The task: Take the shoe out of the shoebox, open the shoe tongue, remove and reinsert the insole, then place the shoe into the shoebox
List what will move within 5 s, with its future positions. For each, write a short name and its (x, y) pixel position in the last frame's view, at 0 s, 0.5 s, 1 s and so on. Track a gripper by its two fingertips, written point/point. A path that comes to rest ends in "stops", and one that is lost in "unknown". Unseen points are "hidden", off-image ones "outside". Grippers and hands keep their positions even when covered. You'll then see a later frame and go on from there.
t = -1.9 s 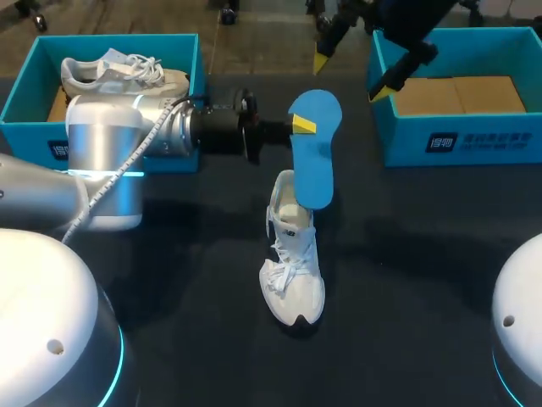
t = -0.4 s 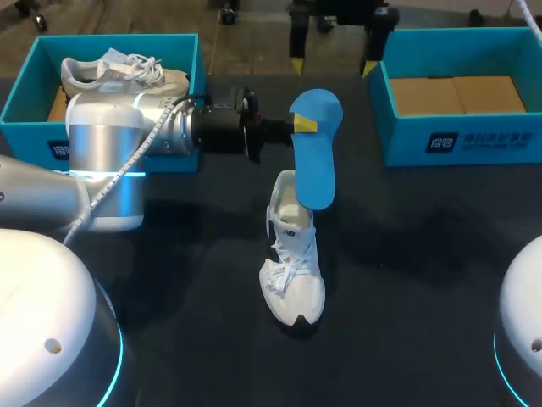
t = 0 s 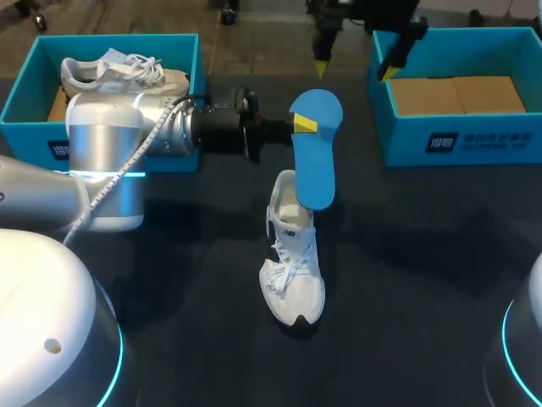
blue and black insole: (315, 147) (315, 148) (307, 134) (304, 105) (301, 78) (303, 68) (307, 75) (309, 84) (305, 98) (302, 112) (306, 118)
robot's left gripper: (316, 130)/(316, 129) (317, 129)/(317, 129) (308, 119)/(308, 118) (305, 100)/(305, 100) (301, 84)/(300, 85) (303, 80)/(303, 81) (306, 91)/(306, 92) (306, 95)/(306, 96) (298, 106)/(298, 107) (299, 113)/(299, 114) (307, 112)/(307, 113)
robot's right gripper: (322, 75)/(376, 80) (340, 81)/(389, 93) (359, 83)/(399, 104) (370, 82)/(400, 110) (381, 84)/(400, 117) (390, 86)/(399, 122) (387, 88)/(396, 125) (389, 89)/(394, 127) (377, 90)/(381, 129) (356, 97)/(360, 135) (334, 108)/(340, 142)

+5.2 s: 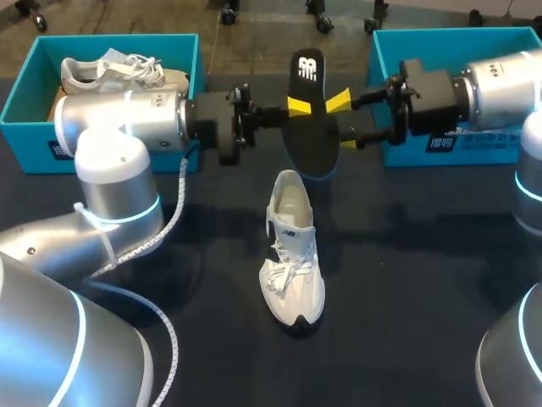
blue and black insole: (310, 118) (316, 115) (317, 114) (320, 100) (321, 97) (322, 100) (315, 109) (311, 114) (290, 120) (280, 134) (283, 138)
robot's left gripper: (310, 111)/(310, 112) (316, 109)/(316, 109) (318, 106)/(318, 108) (290, 83)/(290, 120) (260, 98)/(254, 147) (250, 136)/(237, 181) (255, 162)/(245, 206) (260, 176)/(251, 218) stops
robot's right gripper: (327, 110)/(332, 138) (319, 118)/(321, 128) (319, 120)/(319, 122) (325, 114)/(325, 115) (321, 113)/(321, 114) (324, 120)/(325, 120) (318, 135)/(318, 135) (314, 137)/(314, 136) (292, 144)/(292, 144) (283, 157)/(283, 157) (285, 158)/(285, 158)

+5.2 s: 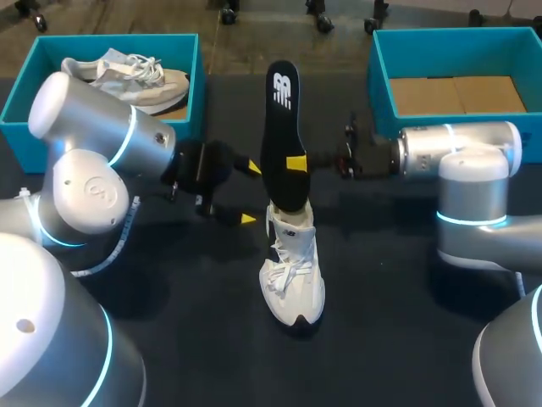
blue and black insole: (285, 140) (286, 152) (286, 170) (287, 179) (288, 180) (289, 187) (288, 187) (288, 188) (288, 195) (289, 203) (288, 201)
robot's right gripper: (287, 163)/(287, 163) (289, 176)/(289, 176) (287, 195)/(287, 195) (289, 206)/(289, 205) (292, 203)/(292, 202) (293, 213)/(293, 213) (291, 207)/(291, 202) (285, 196)/(285, 192) (285, 198)/(285, 197) (287, 212)/(287, 212) (286, 199)/(286, 198)

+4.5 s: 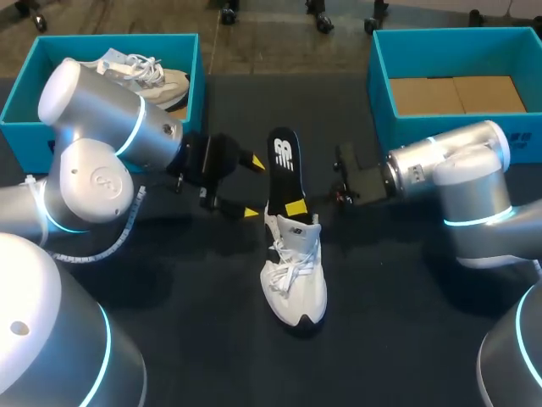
blue and black insole: (289, 203) (288, 201) (289, 209) (290, 213) (291, 223) (291, 231) (292, 234) (292, 237) (292, 235) (291, 233) (291, 231)
robot's right gripper: (287, 212)/(287, 212) (286, 199)/(286, 198) (285, 216)/(285, 215) (283, 203)/(283, 200) (283, 205)/(283, 204) (284, 217)/(284, 216) (283, 201)/(283, 199) (285, 209)/(285, 208) (284, 209)/(285, 208) (284, 196)/(284, 196) (284, 193)/(285, 193)

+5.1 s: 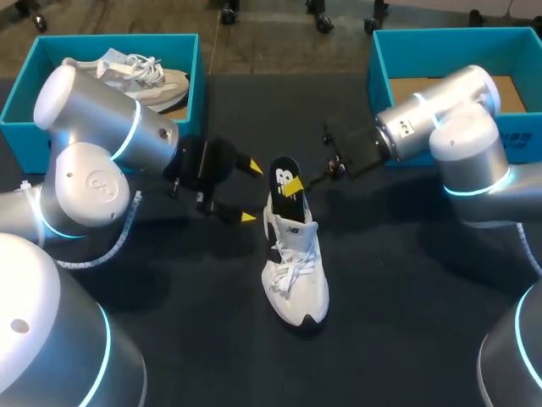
blue and black insole: (291, 231) (292, 231) (292, 233) (293, 237) (293, 239) (293, 241) (293, 244) (294, 246) (294, 247) (299, 246) (305, 244)
white sneaker: (294, 253) (294, 253) (294, 253) (294, 253) (294, 253) (294, 253) (294, 253) (294, 253) (294, 252) (298, 249) (304, 246)
robot's left gripper: (258, 178)/(252, 217) (258, 178)/(252, 216) (258, 177)/(253, 216) (258, 178)/(253, 216) (257, 176)/(251, 214) (256, 177)/(251, 215) (256, 177)/(251, 216) (255, 175)/(250, 213) (254, 174)/(249, 213) (253, 170)/(248, 209) (252, 165)/(247, 204)
robot's right gripper: (284, 194)/(285, 194) (286, 203)/(288, 204) (288, 210)/(288, 210) (290, 215)/(290, 216) (286, 208)/(290, 209) (287, 201)/(288, 201) (288, 216)/(289, 216) (285, 205)/(290, 205) (285, 206)/(286, 206) (278, 201)/(285, 201) (276, 179)/(288, 176)

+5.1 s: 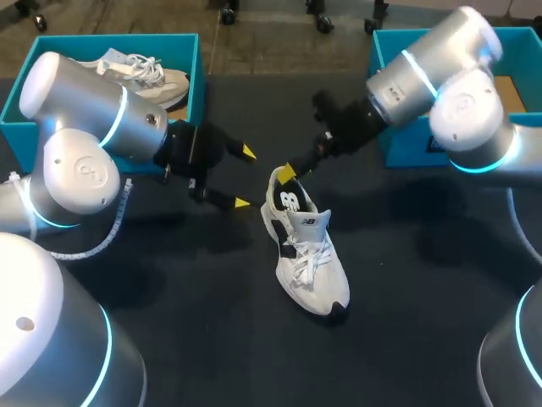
robot's left gripper: (251, 163)/(246, 202) (244, 148)/(239, 189) (238, 142)/(233, 182) (232, 134)/(227, 174) (223, 122)/(218, 162) (218, 118)/(214, 158) stops
robot's right gripper: (280, 181)/(292, 177) (300, 175)/(318, 171) (322, 173)/(329, 172) (318, 174)/(318, 174) (317, 175)/(317, 175) (303, 188)/(303, 188) (291, 202)/(291, 202) (299, 207)/(299, 207) (298, 209)/(298, 209) (293, 204)/(293, 204) (285, 199)/(285, 199)

